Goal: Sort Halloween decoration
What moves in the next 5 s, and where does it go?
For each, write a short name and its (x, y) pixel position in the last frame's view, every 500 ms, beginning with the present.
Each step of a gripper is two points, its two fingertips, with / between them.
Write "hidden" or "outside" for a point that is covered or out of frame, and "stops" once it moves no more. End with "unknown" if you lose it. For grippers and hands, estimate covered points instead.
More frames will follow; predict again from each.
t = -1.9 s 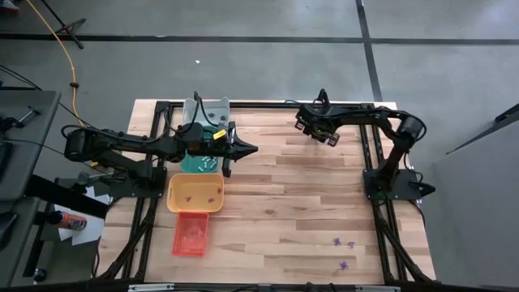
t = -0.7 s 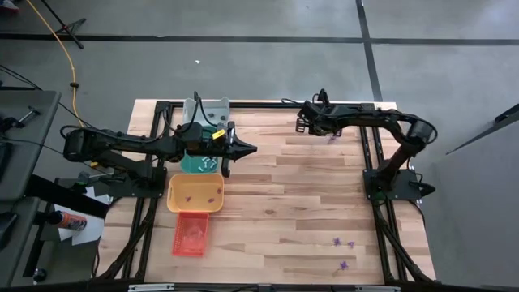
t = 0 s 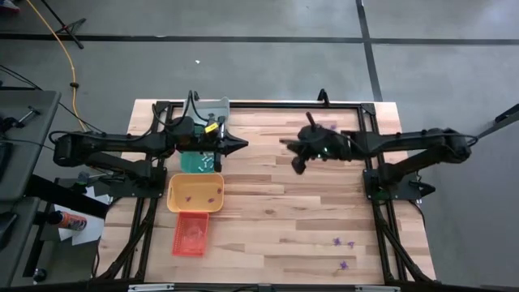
robot's left gripper: (248, 144)/(248, 144) (248, 144)/(248, 144) (248, 144)/(248, 144) (248, 143)/(248, 143) (248, 143)/(248, 143) (248, 143)/(248, 143) (248, 143)/(248, 143) (243, 140)/(243, 140) (233, 137)/(233, 137) stops
robot's right gripper: (289, 145)/(289, 145) (275, 152)/(275, 152) (275, 156)/(275, 156) (287, 152)/(287, 152) (287, 152)/(287, 152) (287, 152)/(287, 152) (287, 152)/(287, 152) (284, 152)/(284, 152) (257, 173)/(257, 173) (223, 185)/(223, 185) (212, 189)/(213, 185)

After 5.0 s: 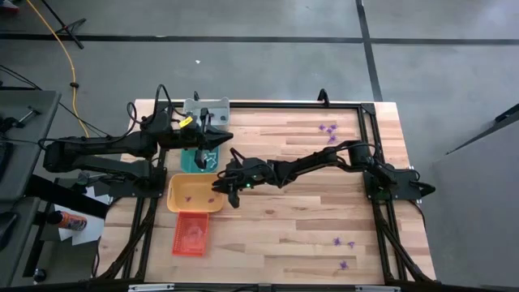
robot's left gripper: (233, 136)/(233, 136) (233, 133)/(233, 133) (232, 126)/(232, 126) (247, 143)/(247, 143) (251, 149)/(251, 149) (251, 149)/(251, 149) (247, 149)/(247, 149) stops
robot's right gripper: (212, 189)/(213, 185) (233, 189)/(233, 181) (279, 182)/(280, 177) (279, 152)/(279, 149) (279, 149)/(279, 149) (279, 147)/(279, 147) (301, 205)/(301, 205) (340, 245)/(341, 243) (351, 252)/(352, 245) (352, 246)/(352, 238) (353, 245)/(353, 238)

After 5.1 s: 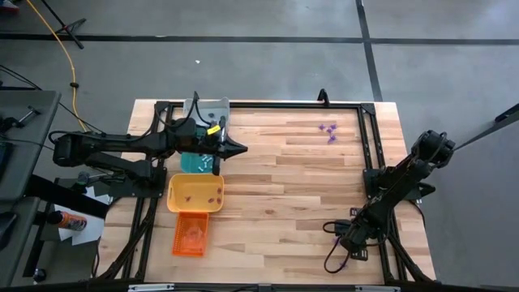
purple toy spider: hidden hidden (296, 198) (252, 194) (228, 192) (229, 191) (233, 190) hidden hidden hidden hidden
robot's left gripper: (247, 150)/(247, 150) (241, 145)/(241, 145) (224, 133)/(224, 133) (227, 135)/(227, 135) stops
robot's right gripper: (353, 245)/(353, 238) (345, 238)/(345, 238) (319, 214)/(319, 214) (276, 160)/(276, 160) (275, 160)/(275, 160) (246, 178)/(246, 172) (237, 194)/(236, 185) (235, 195)/(235, 187) (234, 190)/(234, 188) (259, 182)/(259, 181) (285, 164)/(285, 164)

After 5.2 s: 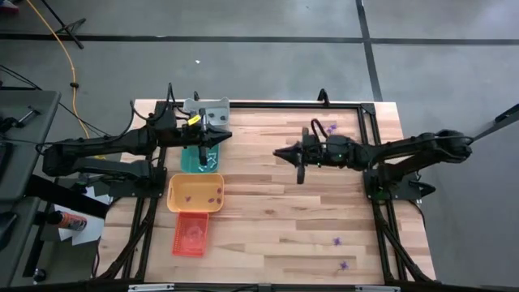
robot's left gripper: (231, 135)/(231, 135) (235, 139)/(235, 139) (235, 139)/(235, 139) (235, 137)/(235, 137) (235, 137)/(235, 137) (234, 136)/(234, 136) (231, 128)/(231, 128) (230, 124)/(230, 124) (230, 124)/(230, 124) (231, 127)/(231, 127) (231, 128)/(231, 128)
robot's right gripper: (276, 152)/(276, 152) (272, 148)/(272, 148) (271, 152)/(271, 152) (233, 188)/(233, 188) (207, 193)/(207, 191) (215, 197)/(213, 186) (268, 183)/(266, 174) (323, 165)/(331, 161) (329, 134)/(336, 139) (327, 140)/(333, 145) (329, 140)/(332, 142)

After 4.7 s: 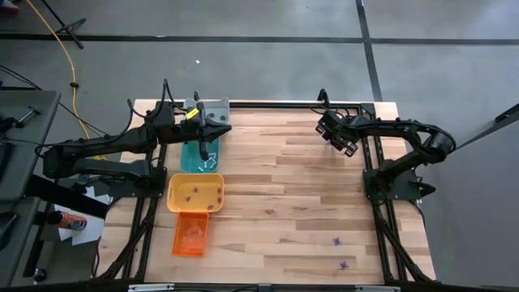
purple toy spider: hidden hidden hidden hidden hidden (288, 124) hidden hidden hidden (217, 188) (217, 187)
robot's left gripper: (231, 127)/(231, 127) (231, 128)/(231, 128) (231, 128)/(231, 128) (231, 128)/(231, 128) (231, 128)/(231, 128) (232, 128)/(232, 128) (242, 139)/(242, 139) (243, 142)/(243, 142) (243, 142)/(243, 142) (243, 140)/(243, 140) (238, 134)/(238, 134)
robot's right gripper: (328, 140)/(333, 144) (329, 139)/(333, 142) (331, 140)/(334, 143) (331, 142)/(333, 143) (330, 140)/(330, 140) (291, 125)/(291, 125) (284, 144)/(284, 144) (283, 146)/(283, 146) (243, 182)/(243, 182) (217, 187)/(217, 186) (220, 190)/(219, 181)

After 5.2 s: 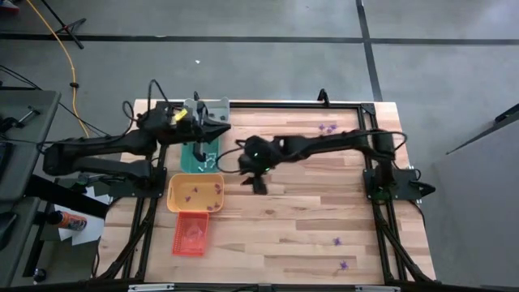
purple toy spider: (337, 241) (337, 241) (337, 241) (337, 241) hidden hidden (276, 178) (262, 156) (262, 159) (262, 161) (256, 195)
robot's left gripper: (231, 127)/(231, 127) (226, 120)/(226, 120) (226, 118)/(226, 118) (226, 119)/(226, 119) (226, 119)/(226, 119) (225, 118)/(225, 118) (228, 126)/(228, 126) (241, 152)/(241, 152) (244, 147)/(244, 147) (244, 142)/(244, 142) (243, 139)/(243, 139)
robot's right gripper: (241, 184)/(239, 175) (311, 204)/(314, 198) (339, 244)/(347, 242) (333, 245)/(342, 243) (337, 238)/(338, 238) (322, 214)/(322, 214) (278, 179)/(278, 179) (261, 156)/(261, 156) (260, 160)/(260, 160) (260, 162)/(260, 162) (255, 195)/(255, 195)

